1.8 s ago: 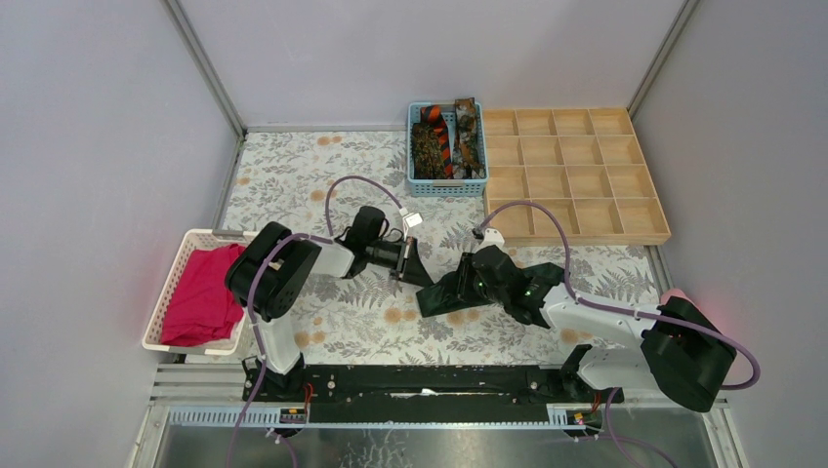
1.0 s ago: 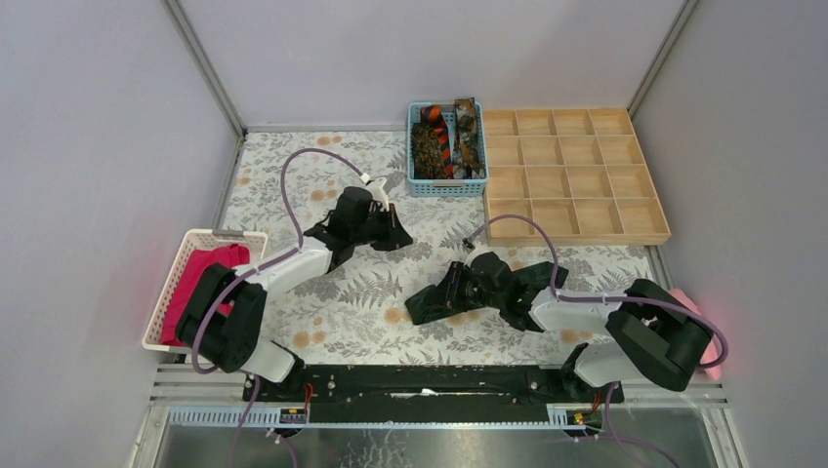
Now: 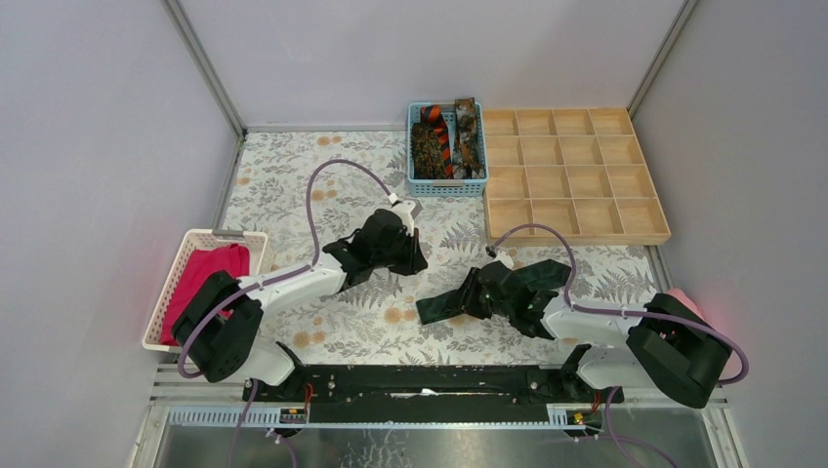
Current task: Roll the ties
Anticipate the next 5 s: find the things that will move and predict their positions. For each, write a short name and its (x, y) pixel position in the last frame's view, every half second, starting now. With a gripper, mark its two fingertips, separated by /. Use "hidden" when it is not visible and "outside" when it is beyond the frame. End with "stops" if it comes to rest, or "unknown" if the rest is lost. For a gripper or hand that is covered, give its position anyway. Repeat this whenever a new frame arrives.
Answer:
dark green tie: (494, 292) (495, 291) (496, 290) (497, 290) (498, 288) (498, 287) (498, 287) (498, 287) (501, 286) (502, 285) (506, 279)
robot's left gripper: (429, 266)/(429, 266) (444, 289)/(444, 289) (442, 297)/(442, 297) (445, 309)/(445, 309) (448, 305)/(448, 305) (449, 300)/(449, 300) (439, 274)/(439, 274) (392, 241)/(392, 241) (388, 243)/(388, 243) stops
robot's right gripper: (448, 301)/(454, 304) (450, 296)/(459, 299) (450, 292)/(460, 294) (453, 293)/(470, 295) (459, 285)/(475, 286) (465, 285)/(474, 285) (468, 279)/(476, 279) (427, 297)/(448, 288) (418, 313)/(443, 299) (427, 306)/(454, 293) (438, 296)/(462, 286)

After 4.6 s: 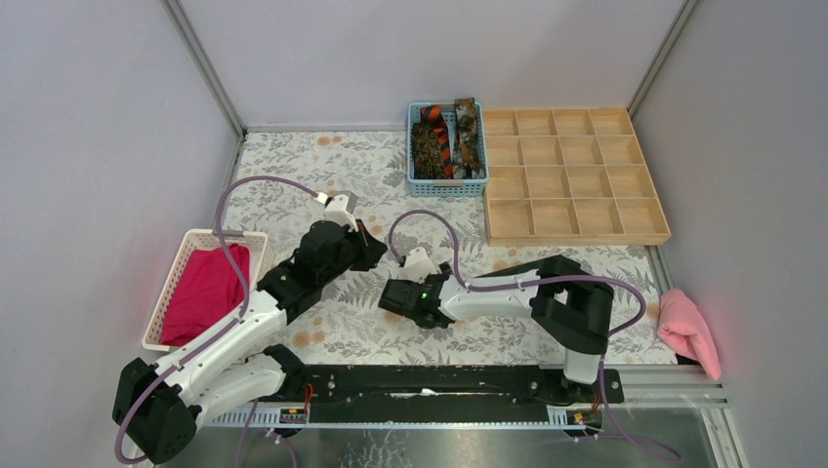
dark green tie: (502, 284) (506, 279) (509, 276) (510, 275) (511, 277) (510, 279) (507, 281) (505, 283) (508, 284) (519, 282) (522, 282)
robot's left gripper: (387, 247)/(387, 247) (389, 249)/(389, 249) (392, 249)/(392, 249) (397, 245)/(397, 245) (419, 244)/(419, 244) (446, 240)/(446, 240) (461, 251)/(461, 251) (472, 262)/(472, 262) (487, 273)/(487, 273) stops
robot's right gripper: (430, 305)/(456, 292) (438, 295)/(462, 286) (439, 286)/(454, 281) (443, 285)/(455, 282) (450, 285)/(461, 286) (455, 281)/(462, 285) (469, 279)/(473, 285) (481, 278)/(484, 284) (488, 283)/(493, 289) (495, 277)/(502, 282) (505, 277)/(513, 282)

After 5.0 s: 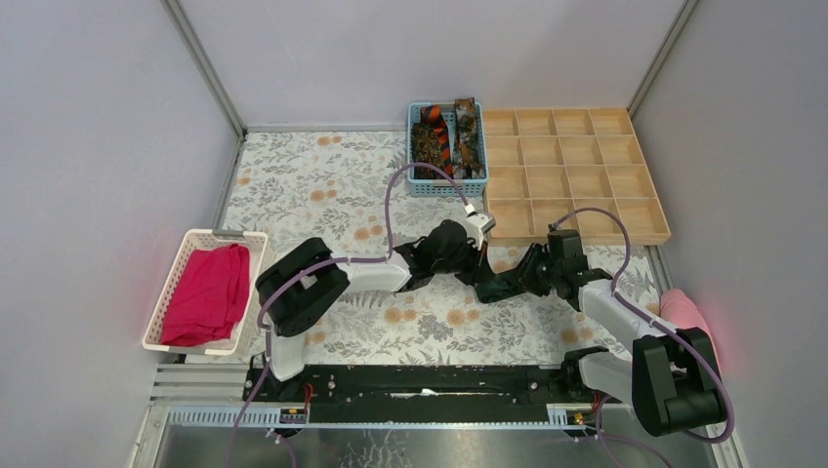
robot's left gripper: (494, 276)/(494, 276) (500, 277)/(500, 277) (503, 279)/(503, 279) (505, 276)/(505, 276) (503, 256)/(503, 256) (472, 247)/(472, 247) (482, 258)/(482, 258) (493, 253)/(493, 253) (503, 267)/(503, 267) (501, 264)/(501, 264) (490, 256)/(490, 256)
robot's right gripper: (507, 278)/(514, 282) (517, 273)/(524, 276) (523, 269)/(530, 272) (525, 266)/(531, 268) (529, 268)/(529, 268) (512, 286)/(512, 286) (508, 305)/(508, 305) (508, 306)/(508, 306) (512, 292)/(512, 292) (516, 290)/(516, 290) (505, 309)/(505, 309)

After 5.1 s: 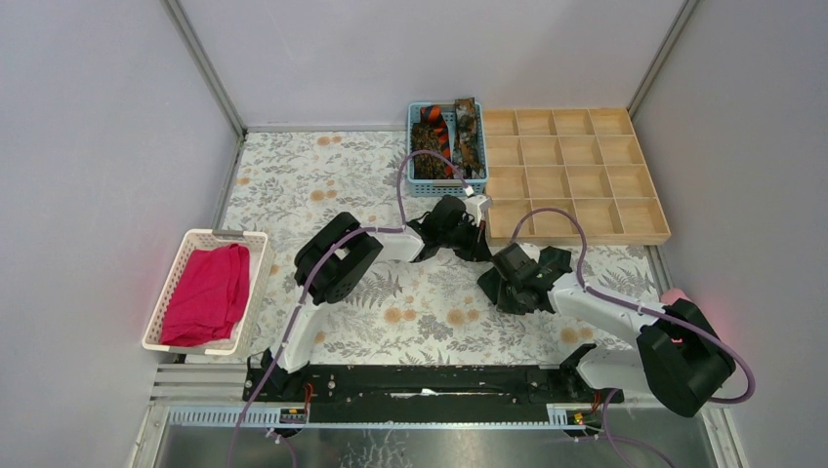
dark green tie: (521, 275) (521, 275) (520, 275) (520, 275) (520, 275) (520, 275) (520, 275) (520, 274) (518, 272) (499, 272) (473, 278)
robot's left gripper: (491, 256)/(491, 256) (497, 269)/(497, 269) (494, 262)/(494, 262) (461, 229)/(461, 229) (423, 239)/(423, 239) (418, 245)/(418, 245) (416, 246)/(416, 246) (416, 246)/(416, 246) (416, 244)/(416, 244) (411, 237)/(411, 237) (410, 241)/(410, 241)
robot's right gripper: (502, 309)/(502, 309) (498, 300)/(498, 300) (502, 295)/(502, 295) (513, 282)/(513, 282) (488, 278)/(508, 273) (476, 284)/(497, 272) (478, 290)/(498, 276) (485, 283)/(502, 272) (493, 274)/(502, 270) (457, 272)/(464, 270) (435, 280)/(441, 280)

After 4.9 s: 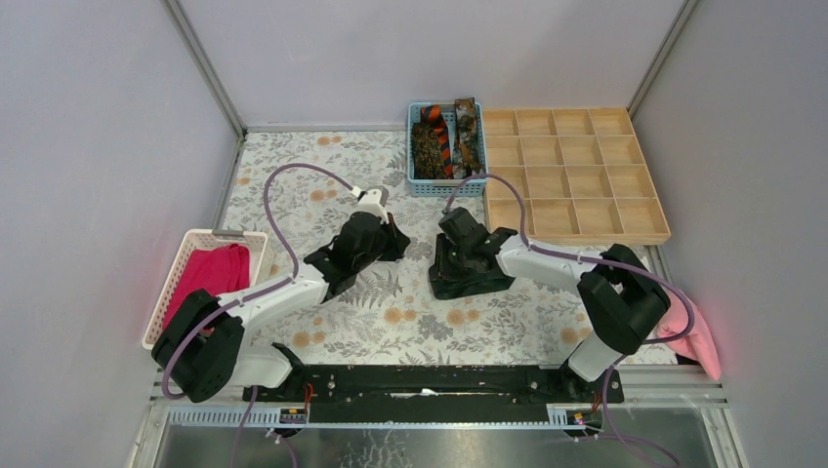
dark green tie: (474, 278) (470, 282) (475, 284) (473, 286) (475, 287) (478, 287) (479, 289) (482, 292) (485, 292) (491, 292) (493, 292)
robot's left gripper: (410, 240)/(410, 240) (419, 245)/(419, 245) (437, 252)/(437, 252) (473, 239)/(473, 239) (471, 269)/(471, 269) (467, 278)/(467, 278) (468, 280)/(468, 280) (468, 280)/(468, 280) (468, 279)/(468, 279) (466, 268)/(466, 268) (472, 250)/(472, 250)
robot's right gripper: (434, 277)/(440, 278) (434, 278)/(439, 279) (446, 280)/(451, 283) (445, 280)/(449, 282) (447, 280)/(452, 282) (454, 275)/(459, 277) (468, 276)/(473, 279) (481, 287)/(486, 289) (481, 286)/(493, 292) (491, 286)/(504, 291) (495, 286)/(502, 288)

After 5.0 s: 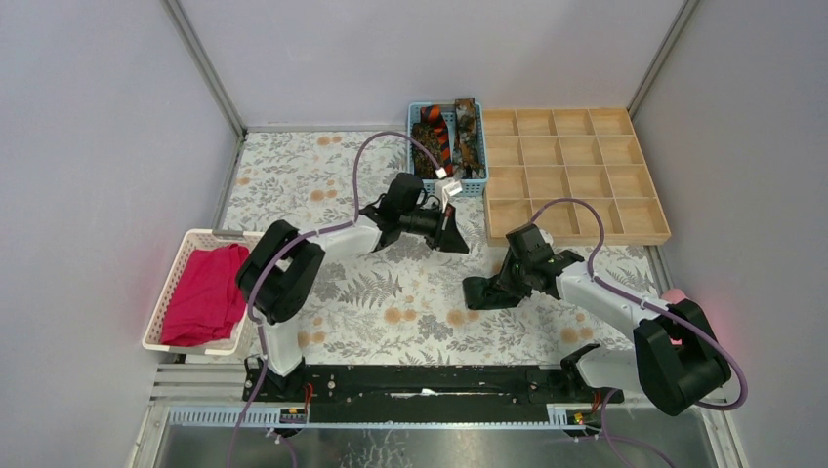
dark green tie: (493, 292) (494, 291) (498, 289) (512, 287) stops
robot's left gripper: (470, 250)/(470, 250) (487, 287)/(487, 287) (487, 292)/(487, 292) (485, 293)/(485, 293) (494, 278)/(494, 278) (501, 277)/(501, 277) (502, 280)/(502, 280) (504, 277)/(504, 277) (507, 273)/(507, 273) (507, 273)/(507, 273) (508, 266)/(508, 266)
robot's right gripper: (495, 286)/(502, 289) (496, 284)/(502, 287) (499, 282)/(509, 287) (514, 279)/(529, 284) (512, 282)/(526, 287) (510, 281)/(525, 287) (508, 280)/(531, 288) (512, 279)/(525, 284) (515, 289)/(516, 290) (522, 291)/(522, 291) (525, 291)/(526, 291)

